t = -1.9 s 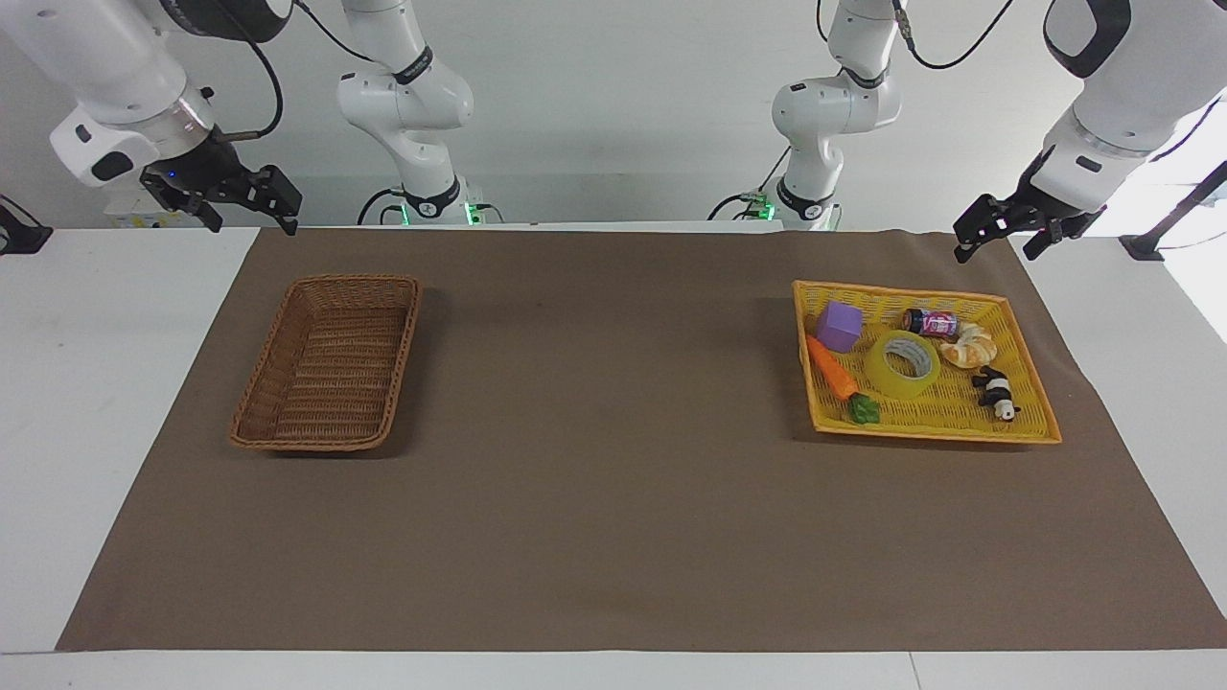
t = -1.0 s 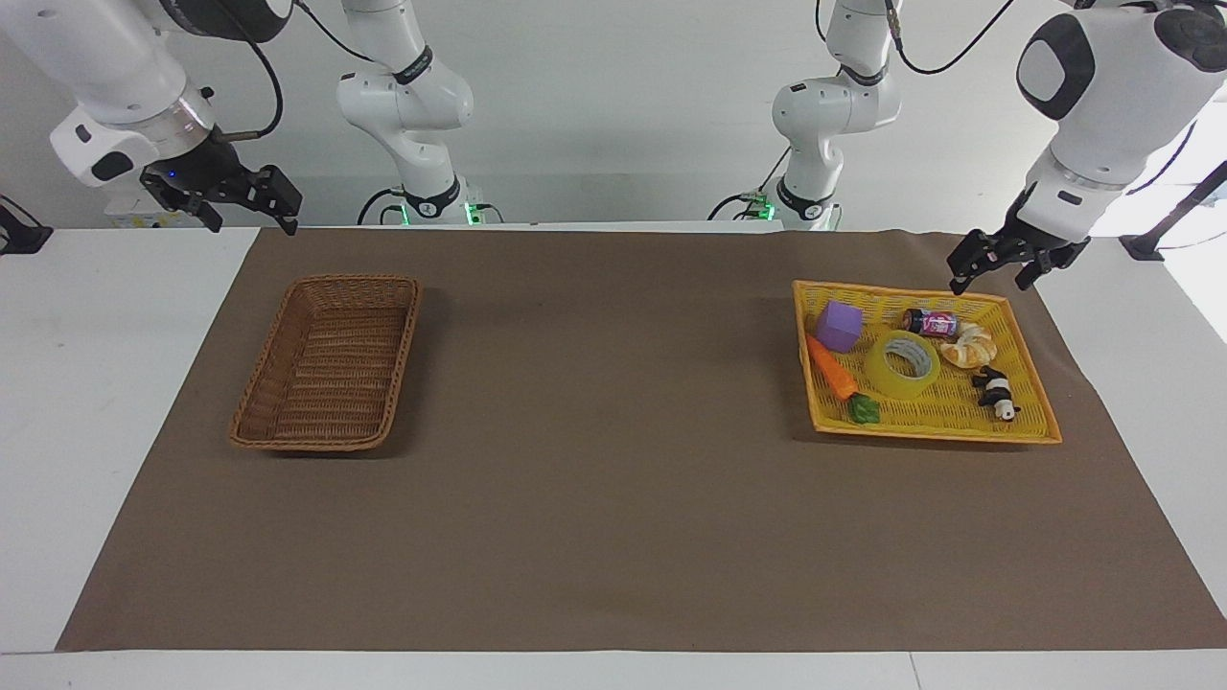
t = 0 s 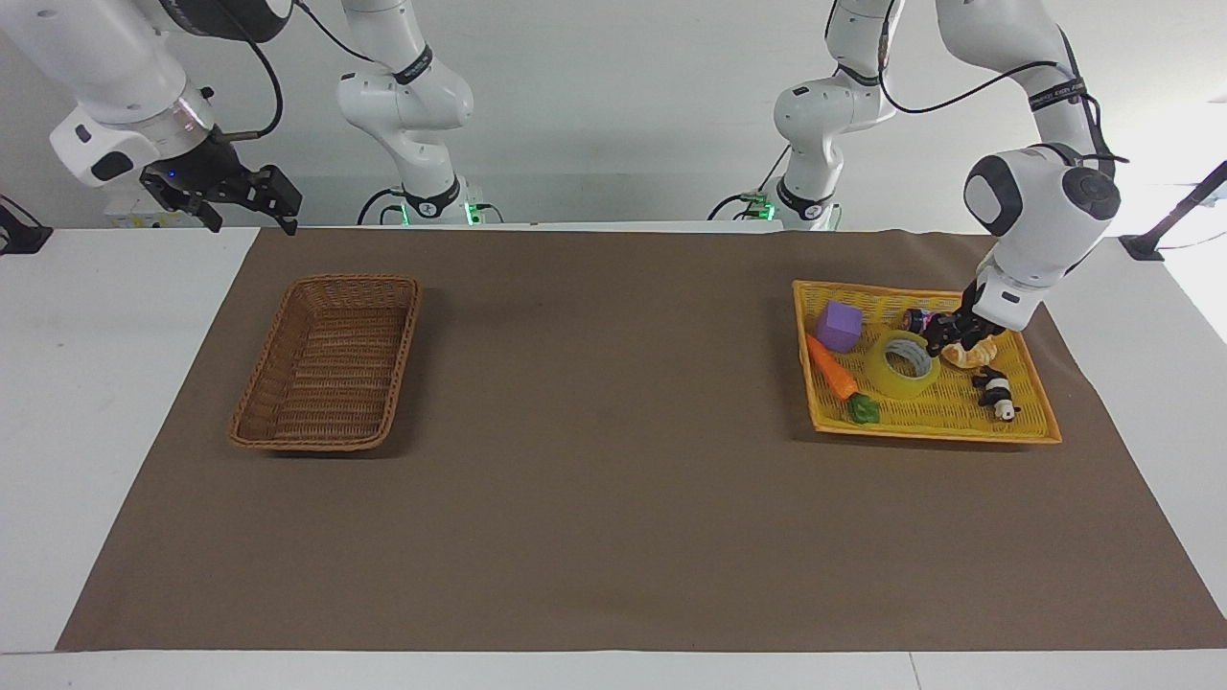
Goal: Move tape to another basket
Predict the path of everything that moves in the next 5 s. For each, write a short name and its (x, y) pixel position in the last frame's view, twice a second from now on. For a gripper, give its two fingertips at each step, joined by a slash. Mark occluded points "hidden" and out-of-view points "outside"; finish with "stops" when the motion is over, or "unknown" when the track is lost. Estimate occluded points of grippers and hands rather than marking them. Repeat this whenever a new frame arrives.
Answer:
yellow tape roll: (901, 364) (901, 364) (901, 364) (901, 364) (895, 364) (908, 360) (797, 356) (734, 352) (728, 346) (695, 329) (690, 328)
robot's left gripper: (934, 354)/(967, 347) (925, 359)/(957, 353) (916, 361)/(948, 355) (900, 365)/(932, 360) (901, 369)/(922, 366) (924, 367)/(936, 366) (808, 367)/(821, 366) (750, 365)/(763, 365) (747, 361)/(760, 361) (710, 343)/(723, 343) (709, 342)/(722, 341)
robot's right gripper: (220, 226)/(290, 229) (220, 226)/(290, 229) (220, 226)/(290, 229) (220, 226)/(290, 229) (220, 226)/(290, 229) (220, 226)/(290, 229) (220, 226)/(290, 229) (220, 226)/(290, 229) (289, 254)/(347, 233) (467, 317)/(496, 280) (573, 313)/(604, 283)

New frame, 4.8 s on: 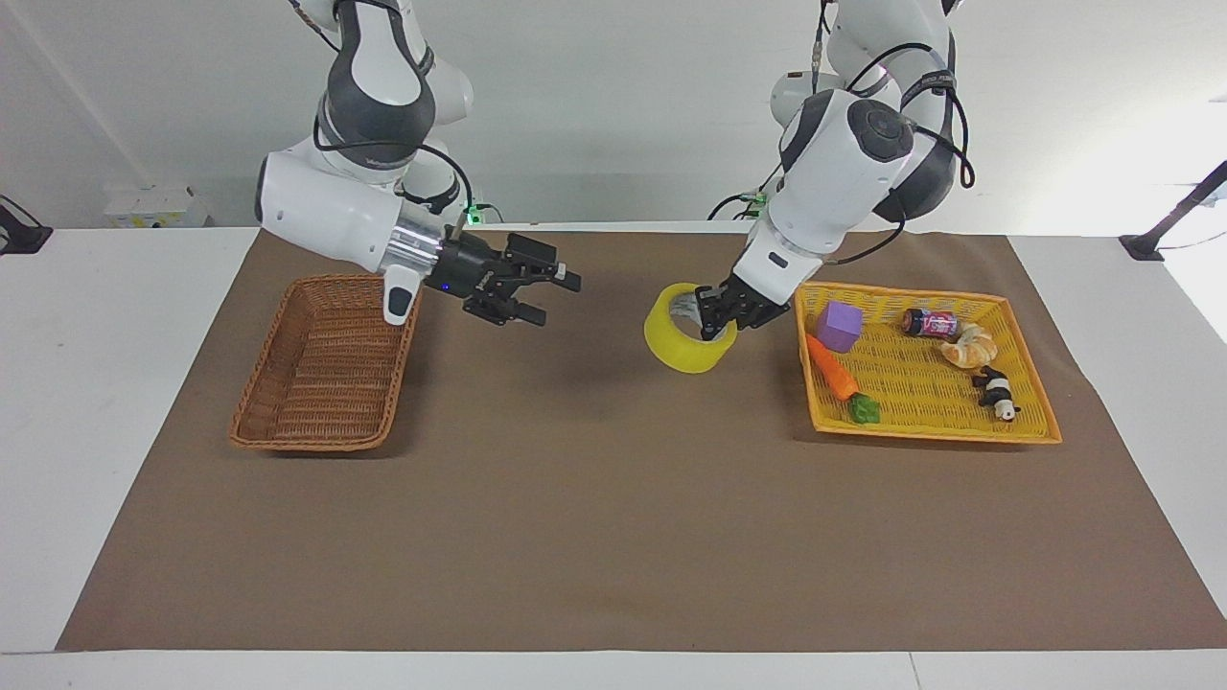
yellow tape roll: (690, 328) (690, 328) (690, 328) (690, 328) (690, 328) (692, 328) (680, 335) (588, 357) (404, 346) (330, 342) (349, 349)
robot's left gripper: (708, 342)/(721, 342) (709, 341)/(722, 341) (709, 341)/(722, 340) (709, 340)/(722, 340) (709, 340)/(722, 340) (710, 340)/(723, 340) (766, 310)/(811, 308) (957, 305)/(1018, 301) (988, 306)/(1052, 302) (990, 309)/(1055, 306) (999, 295)/(1064, 291)
robot's right gripper: (547, 318)/(580, 286) (595, 323)/(626, 295) (636, 328)/(670, 300) (644, 327)/(677, 300) (655, 324)/(677, 306) (657, 323)/(677, 306) (655, 328)/(675, 311) (553, 354)/(571, 339) (324, 335)/(334, 320) (307, 343)/(315, 329) (324, 347)/(334, 335)

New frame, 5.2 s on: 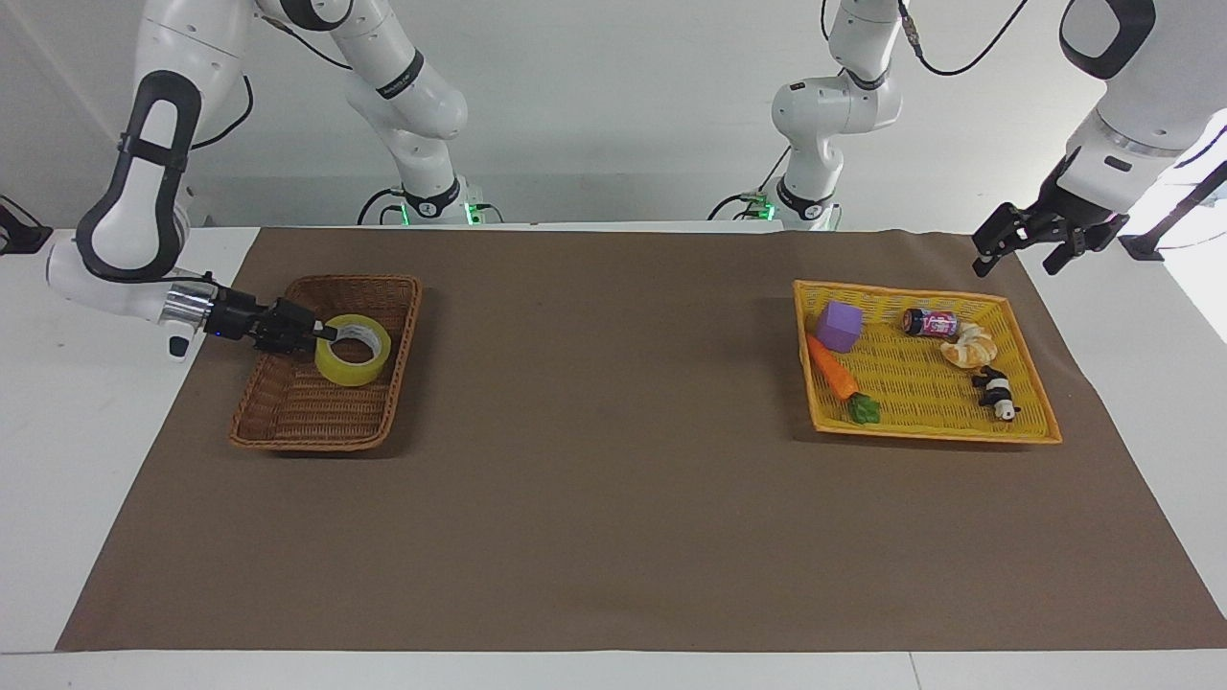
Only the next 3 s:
robot's left gripper: (984, 271)/(1049, 268) (974, 257)/(1040, 254) stops
robot's right gripper: (327, 348)/(337, 336) (313, 354)/(335, 332) (268, 346)/(304, 318) (215, 323)/(275, 305) (220, 255)/(292, 251) (211, 248)/(282, 246) (202, 244)/(271, 244)

